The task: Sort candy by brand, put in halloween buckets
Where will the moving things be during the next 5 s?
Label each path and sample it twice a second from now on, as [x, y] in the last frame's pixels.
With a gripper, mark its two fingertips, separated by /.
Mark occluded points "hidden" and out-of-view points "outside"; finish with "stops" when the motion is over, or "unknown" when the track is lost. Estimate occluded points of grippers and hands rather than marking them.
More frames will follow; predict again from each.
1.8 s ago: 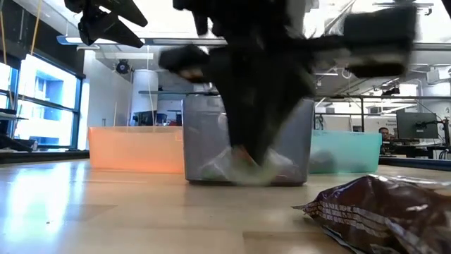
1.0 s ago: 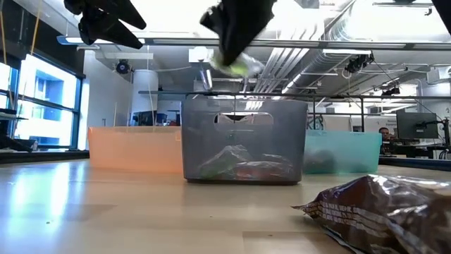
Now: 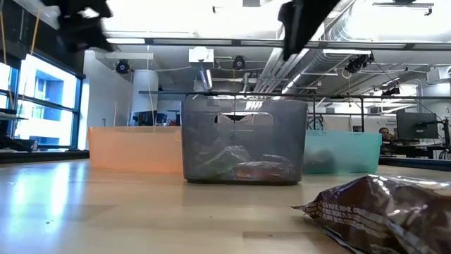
robot's left gripper: [113, 51]/[111, 20] outside outside outside [28, 37]/[27, 34] [233, 42]/[234, 39] [216, 57]/[222, 34] [164, 8]/outside [161, 16]/outside [161, 16]/outside outside
robot's right gripper: [294, 56]/[284, 63] [343, 79]/[346, 96] [331, 83]/[336, 101] [330, 83]/[335, 101] [318, 75]/[324, 94] outside/[276, 15] outside outside outside outside outside

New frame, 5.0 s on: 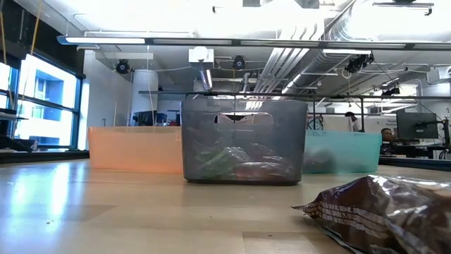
brown candy packet: hidden hidden hidden hidden hidden hidden hidden hidden [6, 81] [93, 84] [159, 107]
robot's left gripper: outside outside outside outside outside outside outside outside outside [157, 52]/[157, 52] [162, 88]/[166, 85]
robot's right gripper: outside outside [164, 41]/[164, 41] [165, 38]/[179, 56] [293, 51]/[298, 66] [351, 82]/[359, 106] [345, 81]/[352, 105] [344, 80]/[351, 105] [344, 81]/[351, 105] [314, 59]/[324, 85] [295, 35]/[306, 64]

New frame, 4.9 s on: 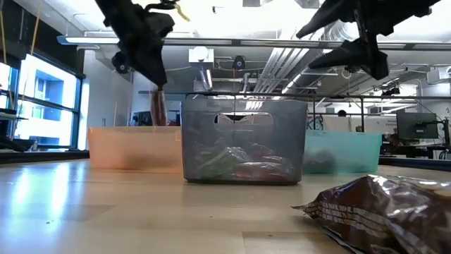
brown candy packet: hidden hidden hidden hidden hidden hidden [135, 128] [131, 152] [130, 158] stops
robot's left gripper: [163, 84]/[165, 83] [139, 86]/[149, 84] [126, 132]/[142, 130] [125, 155]/[141, 153] [127, 158]/[136, 157] [156, 119]/[160, 117] [141, 98]/[145, 93] [152, 101]/[162, 91] [166, 81]/[176, 70] stops
robot's right gripper: [297, 40]/[309, 67] [286, 19]/[297, 48] [262, 62]/[271, 83] [265, 71]/[273, 89] [266, 74]/[275, 92] [266, 74]/[275, 91] [266, 72]/[274, 90] [280, 71]/[290, 85] [324, 125]/[337, 124] [346, 151]/[358, 147] [353, 164]/[364, 159]

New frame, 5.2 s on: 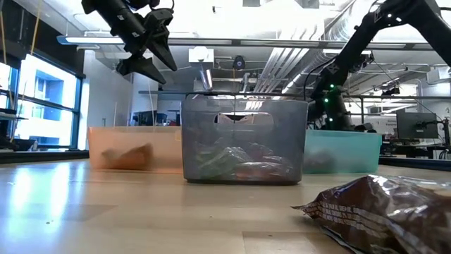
robot's left gripper: [165, 82]/[175, 71] [165, 82]/[175, 71] [165, 82]/[175, 71] [165, 83]/[175, 71] [165, 82]/[175, 72] [165, 83]/[175, 72] [165, 83]/[175, 72] [171, 74]/[181, 62] [171, 6]/outside [163, 29]/[172, 19] [184, 109]/[191, 106]
robot's right gripper: [346, 165]/[356, 162] [301, 144]/[309, 146] [335, 146]/[345, 145] [335, 161]/[345, 162] [310, 131]/[311, 132] [312, 130]/[319, 131] [310, 162]/[322, 163] [295, 153]/[297, 153] [200, 81]/[201, 84] [196, 87]/[204, 96] [253, 54]/[262, 66]

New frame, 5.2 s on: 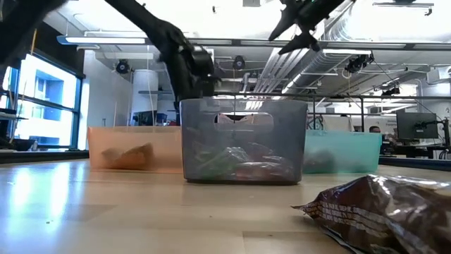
brown candy packet with white print: [386, 214] [386, 214] [386, 214] [386, 214] [386, 214] [386, 214] [386, 214] [392, 214] [400, 214] [392, 30] [207, 2]
robot's left gripper: [193, 130]/[196, 130] [190, 157]/[186, 159] [185, 156]/[185, 156] [179, 101]/[179, 101] [141, 110]/[139, 107] [139, 99]/[138, 91] [127, 58]/[129, 38] [126, 52]/[128, 29] [126, 52]/[128, 29] [126, 50]/[126, 27] [131, 3]/outside
robot's right gripper: [268, 42]/[277, 54] [274, 43]/[285, 54] [275, 44]/[286, 55] [281, 52]/[290, 59] [286, 51]/[293, 61] [295, 16]/[309, 36] outside/[407, 30] [292, 140]/[391, 164] [349, 240]/[425, 238] [357, 68]/[362, 70] [205, 9]/[207, 11]

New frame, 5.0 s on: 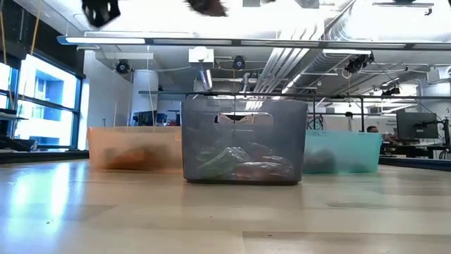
brown candy packet with white print: [207, 2] [175, 54] [156, 85] hidden hidden hidden hidden hidden hidden hidden hidden
robot's left gripper: [131, 3]/outside outside outside outside [128, 33]/[125, 15] [121, 44]/[121, 43] [121, 54]/[121, 53] stops
robot's right gripper: [205, 9]/[207, 11] [161, 58]/[164, 60] [154, 65]/[169, 79] [215, 46]/[228, 56] outside/[298, 8] outside [359, 53]/[359, 53] [367, 54]/[367, 54] [370, 67]/[370, 67] [367, 72]/[367, 72] [367, 71]/[367, 71]

